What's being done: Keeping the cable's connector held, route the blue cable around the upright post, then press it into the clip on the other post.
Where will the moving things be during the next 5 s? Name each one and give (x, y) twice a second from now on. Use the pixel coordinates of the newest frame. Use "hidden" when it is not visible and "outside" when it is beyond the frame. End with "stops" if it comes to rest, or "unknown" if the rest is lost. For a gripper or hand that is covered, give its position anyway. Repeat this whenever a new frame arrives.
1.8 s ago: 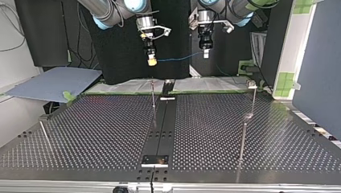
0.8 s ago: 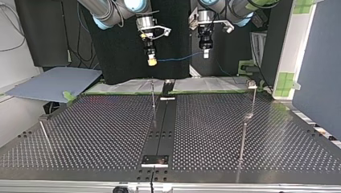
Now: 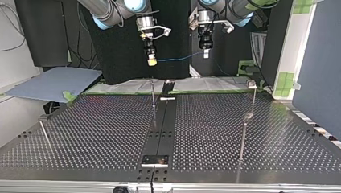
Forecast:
blue cable: (198, 53) (198, 53) (198, 53) (198, 53) (198, 53) (198, 53) (198, 52) (200, 50) (203, 52) (206, 55) (210, 64)
robot's left gripper: (205, 56) (205, 56) (205, 56) (205, 56) (205, 56) (205, 56) (206, 56) (209, 52) (209, 54) (215, 56) (219, 68)
robot's right gripper: (152, 61) (152, 61) (152, 61) (152, 61) (152, 61) (152, 62) (152, 61) (152, 51) (154, 53) (163, 67) (162, 77)

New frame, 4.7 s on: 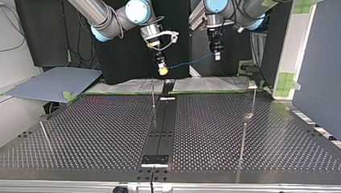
blue cable: (207, 56) (212, 69) (218, 82) (224, 95) (232, 114) (241, 133) (244, 141) (236, 140) (228, 136) (225, 133) (222, 130)
robot's left gripper: (217, 58) (223, 74) (235, 90) (254, 100) (272, 119) (289, 144) (290, 151) (266, 149) (255, 146) (254, 144) (239, 133)
robot's right gripper: (163, 70) (160, 83) (157, 95) (163, 104) (165, 118) (166, 136) (173, 140) (173, 136) (178, 126) (180, 118) (179, 113)

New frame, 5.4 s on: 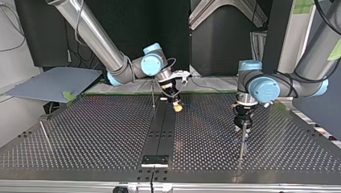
blue cable: (221, 127) (218, 123) (217, 120) (215, 117) (213, 115) (212, 113) (210, 112) (210, 111) stops
robot's left gripper: (242, 132) (243, 132) (243, 132) (244, 133) (244, 133) (245, 133) (245, 133) stops
robot's right gripper: (178, 105) (175, 94) (174, 85) (171, 78) (167, 73) (160, 70) (155, 67) (149, 60) (144, 59) (138, 58) (133, 64)

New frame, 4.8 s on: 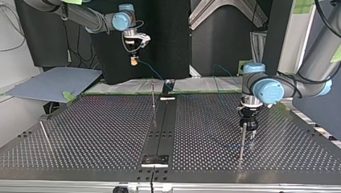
robot's left gripper: (248, 134) (248, 134) (249, 132) (243, 127) (238, 117) (239, 116) (240, 115) (245, 114) (249, 115) (251, 114) (251, 110)
robot's right gripper: (135, 61) (130, 66) stops

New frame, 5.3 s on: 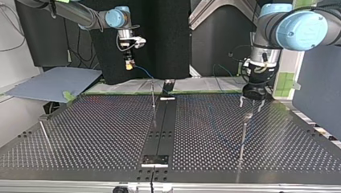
robot's left gripper: (251, 106) (260, 112) (257, 130) (255, 127) (261, 116) (272, 125) (264, 126) (255, 123) (253, 120) (258, 116) (260, 117)

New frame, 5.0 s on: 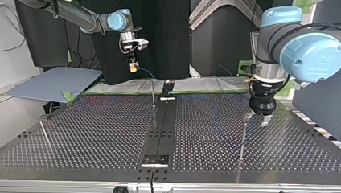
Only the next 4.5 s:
robot's left gripper: (260, 117) (229, 118) (207, 117) (206, 120) (210, 122) (212, 118) (212, 112) (214, 112) (211, 105) (207, 102)

